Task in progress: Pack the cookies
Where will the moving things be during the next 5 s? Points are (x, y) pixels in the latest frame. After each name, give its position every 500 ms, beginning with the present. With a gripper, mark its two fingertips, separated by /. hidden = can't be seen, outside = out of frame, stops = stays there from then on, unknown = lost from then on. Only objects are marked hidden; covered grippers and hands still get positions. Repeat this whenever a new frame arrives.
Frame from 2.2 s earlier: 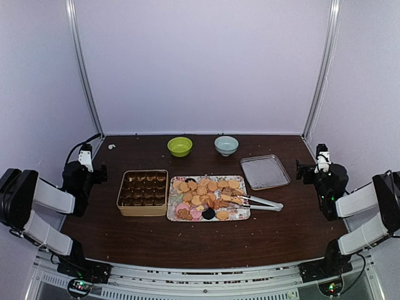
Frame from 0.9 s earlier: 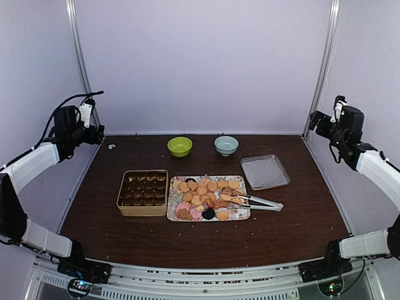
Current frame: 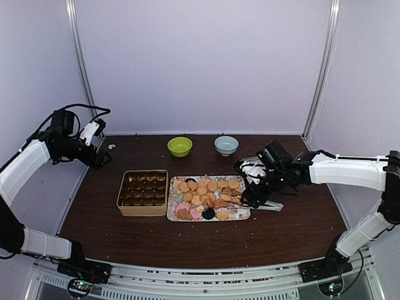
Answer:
white-handled metal tongs: (251, 202) (251, 202) (251, 202) (249, 203) (246, 203) (238, 201) (218, 198) (198, 194) (191, 191) (191, 190) (186, 141)
robot's left gripper: (94, 149)/(111, 159) (97, 152)/(112, 164) (100, 155)/(113, 167) (100, 155)/(113, 168) (100, 155)/(113, 168) (109, 157)/(119, 171) (144, 157)/(142, 177) (151, 168)/(147, 182) (157, 174)/(153, 184) (157, 184)/(157, 184) (149, 141)/(149, 141)
robot's right gripper: (241, 202)/(253, 187) (235, 200)/(243, 188) (233, 195)/(240, 186) (233, 197)/(238, 190) (234, 195)/(234, 194) (230, 188)/(230, 188) (191, 172)/(191, 171) (178, 178)/(178, 177) (174, 175)/(174, 174) (164, 175)/(173, 164) (208, 136)/(222, 132)

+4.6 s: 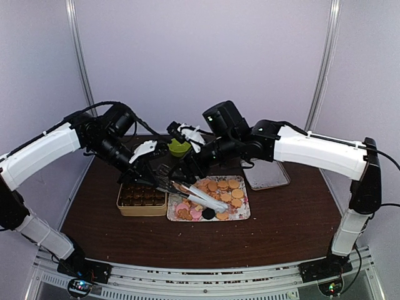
white-handled metal tongs: (191, 191) (184, 123) (185, 113) (186, 103) (185, 102) (184, 101) (185, 104) (194, 117) (204, 136) (198, 146) (190, 153)
robot's left gripper: (157, 184)/(157, 184) (150, 130)/(150, 130) (152, 116)/(152, 116) (153, 114)/(153, 114) (153, 114)/(153, 114) (152, 114)/(152, 114) (151, 115)/(151, 115) (149, 125)/(147, 124) (127, 140)/(132, 142) (115, 153)/(124, 158) (112, 157)/(121, 164)
robot's right gripper: (169, 175)/(181, 161) (212, 128)/(223, 129) (196, 115)/(199, 123) (194, 94)/(196, 103) (195, 109)/(198, 117) (192, 90)/(194, 99) (192, 92)/(193, 98) (194, 110)/(196, 113) (210, 133)/(218, 132) (199, 150)/(210, 146) (186, 149)/(198, 144)

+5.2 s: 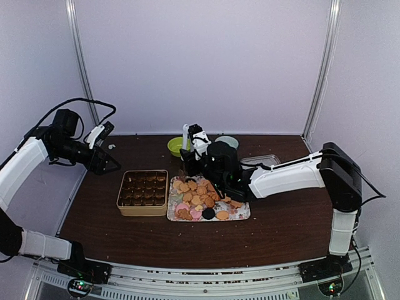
white-handled metal tongs: (185, 154) (186, 159) (189, 163) (190, 164) (199, 165) (207, 166) (208, 161) (193, 151) (156, 140) (145, 149) (146, 152)
gold cookie tin with compartments: (143, 193) (143, 193) (143, 193) (145, 193) (155, 194) (163, 197) stops
floral tray of cookies: (208, 199) (208, 199) (208, 199) (210, 199) (220, 199) (229, 199) stops
silver tin lid: (265, 172) (265, 172) (265, 172) (265, 172) (267, 170) (271, 168) stops
golden flower-shaped cookie: (193, 185) (193, 185) (191, 186) (192, 186) (201, 187) (209, 187) (210, 183) (192, 175) (152, 166) (143, 174) (145, 177)
golden flower-shaped cookie: (184, 187) (184, 187) (184, 187) (186, 187) (195, 188) (202, 189) (203, 189) (203, 189) (203, 189) hidden hidden
golden swirl cookie: (202, 191) (202, 191) (202, 191) (203, 191) (212, 192) (219, 193) (221, 193) (221, 193) (221, 193) hidden hidden
robot's left gripper: (110, 159)/(120, 167) (96, 173)/(108, 180) (98, 179)/(109, 187) (113, 176)/(122, 186) (125, 180)/(132, 190) (132, 186)/(138, 196) (117, 177)/(125, 186) (108, 182)/(116, 190) (105, 188)/(113, 196) stops
robot's right gripper: (181, 151)/(192, 146) (183, 155)/(193, 151) (185, 161)/(195, 157) (185, 162)/(196, 157) (195, 164)/(203, 160) (205, 165)/(212, 162) (206, 158)/(212, 156) (192, 143)/(198, 140) (151, 139)/(157, 137) (141, 145)/(147, 143) (144, 152)/(149, 150)

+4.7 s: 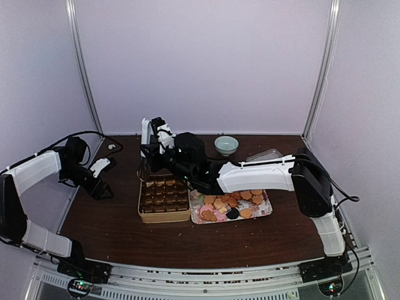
white-handled metal tongs: (145, 150) (147, 154) (148, 157) (155, 152) (161, 147) (188, 155) (206, 159) (205, 160) (205, 164) (206, 164) (209, 158)
golden flower-shaped cookie: (143, 175) (146, 179) (148, 181) (147, 181) (147, 181) (148, 181) (149, 181) (150, 181) (150, 181) (150, 181) (154, 180)
robot's left gripper: (104, 188)/(113, 196) (105, 188)/(113, 196) (105, 188)/(113, 196) (106, 188)/(114, 196) (108, 190)/(116, 197) (124, 179)/(131, 184) (136, 177)/(142, 184) (141, 178)/(147, 184) (130, 175)/(136, 181) (134, 181)/(139, 187) (139, 183)/(145, 189)
robot's right gripper: (142, 146)/(147, 144) (146, 153)/(151, 151) (146, 153)/(151, 151) (147, 151)/(155, 148) (154, 145)/(161, 141) (198, 153)/(205, 150) (203, 155)/(214, 152) (201, 158)/(212, 154) (202, 160)/(212, 157) (203, 161)/(211, 158) (206, 153)/(213, 151)

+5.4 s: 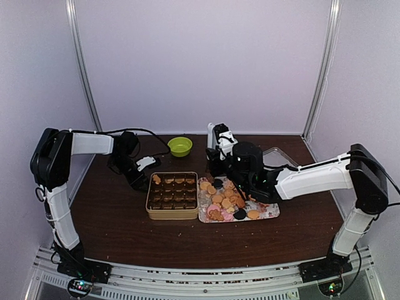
white-handled metal tongs: (211, 153) (207, 161) (210, 162) (204, 151) (176, 136) (167, 149) (168, 150) (172, 149) (191, 152) (226, 161) (235, 163)
golden flower-shaped cookie: (211, 189) (211, 189) (212, 187) (204, 177) (173, 161) (166, 174) (167, 177) (167, 179) stops
robot's left gripper: (145, 184)/(150, 191) (143, 183)/(148, 191) (121, 179)/(128, 186) (111, 182)/(118, 189) (105, 186)/(114, 193) (103, 187)/(113, 194) (103, 186)/(112, 194) (103, 185)/(113, 193) (101, 187)/(111, 195) stops
robot's right gripper: (207, 150)/(214, 148) (202, 161)/(213, 157) (206, 161)/(212, 158) (204, 147)/(210, 145) (168, 134)/(174, 132) (163, 145)/(169, 143) (163, 148)/(169, 146) (162, 149)/(172, 145) (190, 137)/(198, 134) (228, 162)/(238, 160) (231, 161)/(241, 159)

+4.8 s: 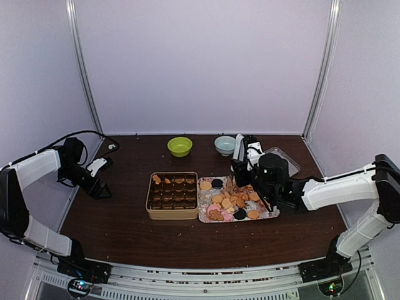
white-handled metal tongs: (236, 163) (234, 164) (232, 164) (232, 162) (230, 167) (229, 163) (204, 152) (184, 146) (181, 151) (181, 151) (181, 146)
golden swirl cookie: (228, 193) (228, 193) (227, 193) (227, 194) (227, 193) (226, 190) (200, 180) (181, 175) (178, 179) stops
robot's right gripper: (232, 161)/(242, 158) (228, 163)/(237, 161) (228, 161)/(235, 160) (230, 157)/(236, 156) (226, 165)/(235, 163) (229, 158)/(237, 156) (209, 131)/(216, 130) (179, 141)/(187, 139) (177, 147)/(184, 145) (176, 147)/(186, 145) (176, 143)/(183, 141)

